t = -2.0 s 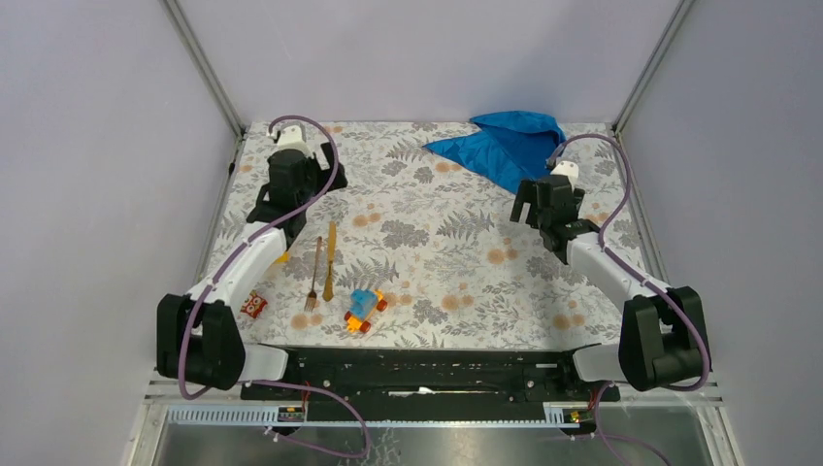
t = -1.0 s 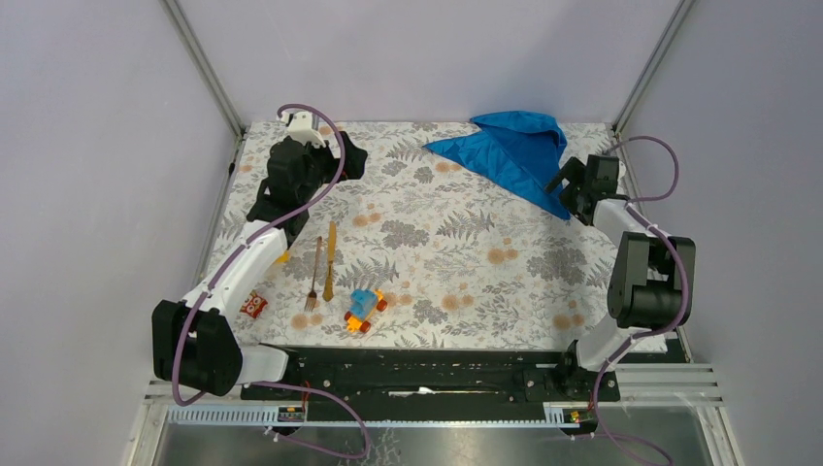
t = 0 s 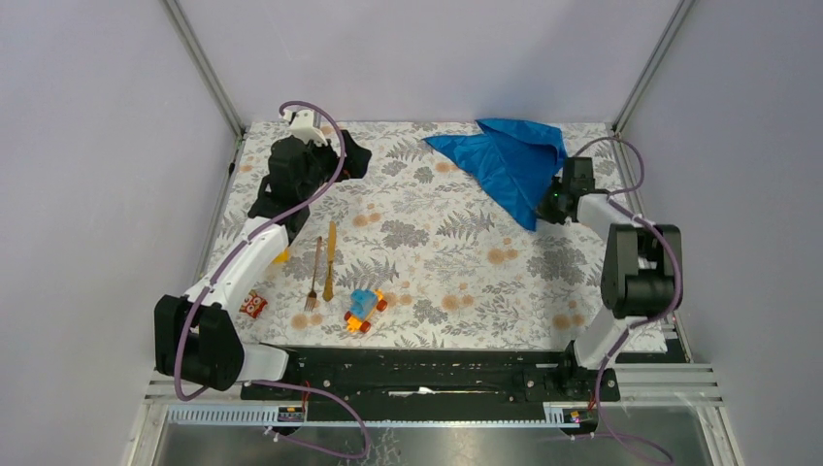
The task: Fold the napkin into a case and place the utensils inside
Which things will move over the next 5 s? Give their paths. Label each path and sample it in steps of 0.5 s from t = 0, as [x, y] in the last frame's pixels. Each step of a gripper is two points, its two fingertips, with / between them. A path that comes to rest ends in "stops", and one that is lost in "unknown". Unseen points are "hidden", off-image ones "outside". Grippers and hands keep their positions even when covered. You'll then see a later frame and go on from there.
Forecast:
blue cloth napkin: [507, 163] [489, 202] [498, 216] [508, 230] [507, 231] [489, 217] [491, 224] [506, 242] [496, 239] stops
robot's left gripper: [337, 154]/[369, 151] [381, 165]/[409, 171] [405, 211]/[433, 220] [431, 224]/[456, 240] [452, 211]/[461, 217] [434, 155]/[434, 155] [454, 158]/[454, 158] [446, 137]/[456, 142] [409, 137]/[441, 146] [412, 240]/[442, 241] [421, 240]/[449, 248]
robot's right gripper: [533, 213]/[535, 214] [501, 184]/[501, 184] [536, 165]/[536, 165] [533, 170]/[533, 170] [529, 173]/[529, 173] [601, 170]/[601, 170] [641, 166]/[641, 166] [580, 150]/[585, 155] [559, 162]/[586, 177] [518, 203]/[546, 217] [536, 175]/[564, 187]

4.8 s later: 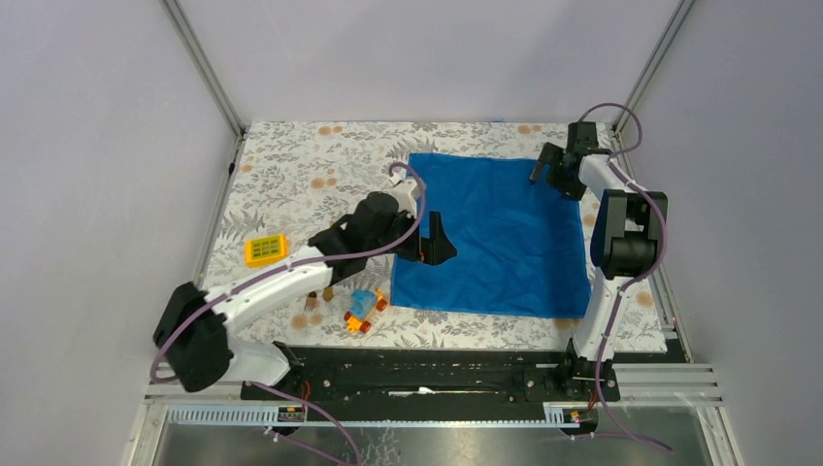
blue cloth napkin: [491, 238] [491, 238] [492, 234] [498, 230] [505, 225] stops
robot's left gripper: [426, 244]/[455, 251] [397, 234]/[428, 243] [406, 243]/[438, 252] [407, 226]/[437, 232] [411, 225]/[439, 233] [405, 230]/[426, 242] [405, 237]/[426, 246] [406, 238]/[428, 246] [407, 238]/[428, 247] [405, 242]/[428, 250] [400, 250]/[427, 261]
robot's right gripper: [532, 183]/[561, 195] [540, 165]/[566, 178] [545, 149]/[570, 161] [547, 130]/[570, 144] [550, 154]/[579, 172] [619, 256]/[640, 283] [616, 278]/[631, 298] [606, 278]/[619, 292] [607, 280]/[618, 291] [611, 282]/[611, 282] [618, 280]/[618, 280]

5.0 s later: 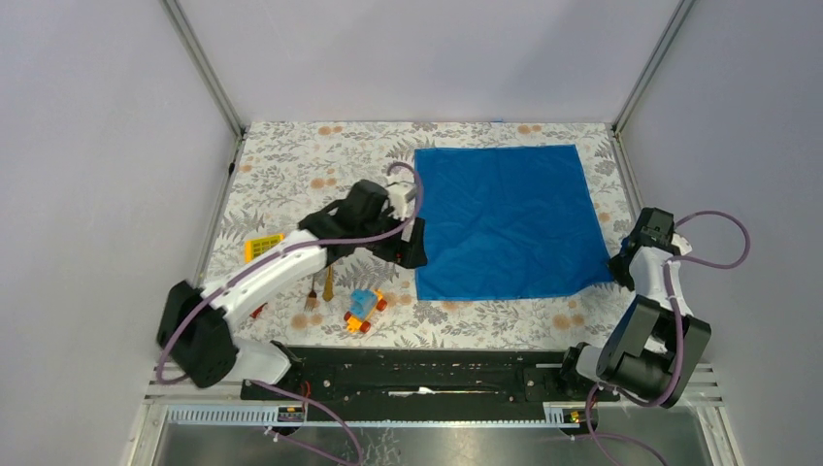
blue cloth napkin: [509, 223] [509, 223] [509, 223] [509, 223] [509, 223] [509, 223] [509, 216] [514, 201] [503, 204] [492, 211] [486, 216]
robot's left gripper: [401, 251]/[427, 262] [406, 259]/[430, 275] [405, 276]/[426, 281] [409, 296]/[424, 288] [410, 299]/[424, 289] [416, 301]/[420, 298] [416, 284]/[416, 284] [407, 166]/[407, 166] [349, 97]/[349, 97] [391, 110]/[391, 110] [408, 141]/[408, 141]
robot's right gripper: [618, 280]/[618, 280] [620, 281]/[620, 281] [620, 280]/[620, 280] [618, 278]/[618, 278] [615, 279]/[615, 279] [616, 275]/[616, 275] [603, 260]/[603, 260] [652, 163]/[652, 163] [689, 118]/[689, 118] [621, 131]/[621, 131] [582, 149]/[582, 149]

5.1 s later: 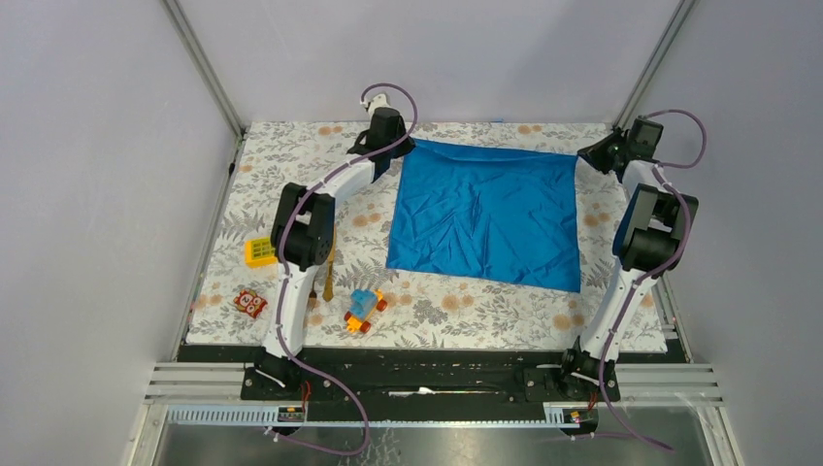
blue cloth napkin: [486, 215] [486, 230] [486, 238] [487, 243] [489, 247] [489, 251] [490, 252] [490, 245] [482, 239] stops
robot's left gripper: [409, 140]/[409, 140] [399, 187]/[399, 187] [393, 237]/[393, 237] [397, 252]/[397, 252] [399, 256]/[399, 256] [395, 268]/[395, 268] [395, 277]/[395, 277] [398, 275]/[398, 275] [391, 268]/[391, 268] stops
robot's right gripper: [579, 152]/[579, 152] [581, 198]/[581, 198] [578, 254]/[578, 254] [589, 259]/[589, 259] [592, 264]/[592, 264] [594, 276]/[594, 276] [593, 289]/[593, 289] [591, 279]/[591, 279] [586, 264]/[586, 264] [589, 268]/[589, 268] [584, 272]/[584, 272]

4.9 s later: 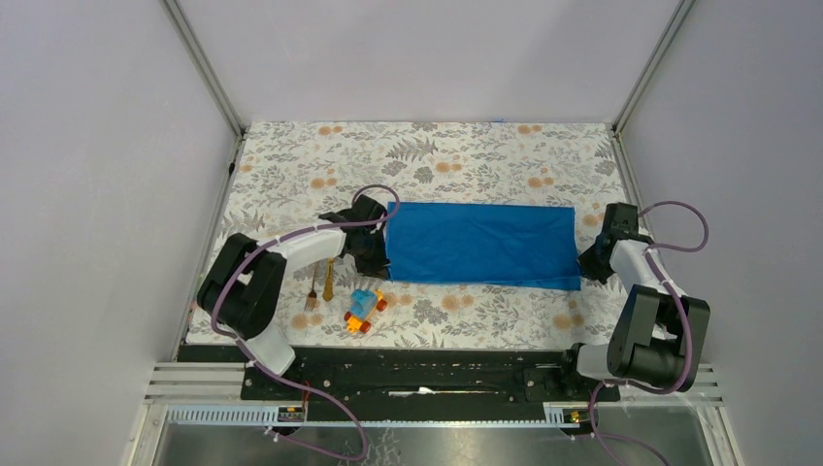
blue cloth napkin: [482, 245] [482, 228] [479, 224] [477, 235] [478, 239] stops
robot's left gripper: [387, 276]/[387, 276] [399, 176]/[399, 176] [393, 142]/[393, 142] [384, 240]/[384, 240] [395, 253]/[395, 253] [394, 263]/[394, 263] [393, 267]/[393, 267] [388, 277]/[388, 277] [388, 280]/[388, 280] [378, 264]/[396, 259] [395, 268]/[410, 265]
robot's right gripper: [585, 274]/[585, 274] [588, 185]/[588, 185] [579, 151]/[579, 151] [571, 226]/[571, 226] [580, 243]/[580, 243] [582, 253]/[582, 253] [585, 258]/[585, 258] [582, 255]/[582, 255] [581, 264]/[581, 264] [569, 245]/[592, 263] [551, 256]/[570, 273]

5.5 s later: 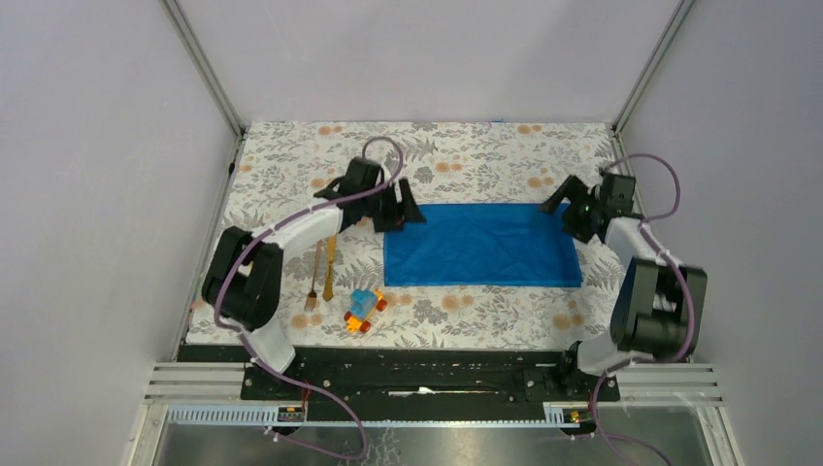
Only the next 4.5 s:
blue cloth napkin: [481, 243] [481, 243] [481, 243] [481, 243] [481, 243] [481, 244] [486, 244] [500, 243] [508, 242] [492, 242]
robot's left gripper: [404, 228]/[425, 221] [408, 209]/[424, 197] [395, 202]/[412, 191] [395, 180]/[416, 166] [408, 189]/[432, 181] [408, 188]/[431, 180] [407, 188]/[431, 180] [407, 188]/[431, 180] [407, 188]/[430, 181] [397, 185]/[421, 176]
robot's right gripper: [539, 208]/[562, 227] [531, 190]/[544, 209] [550, 185]/[562, 204] [555, 198]/[585, 213] [555, 231]/[585, 239] [545, 239]/[573, 243] [557, 243]/[561, 243] [600, 237]/[600, 237] [556, 228]/[556, 228] [488, 234]/[488, 234]

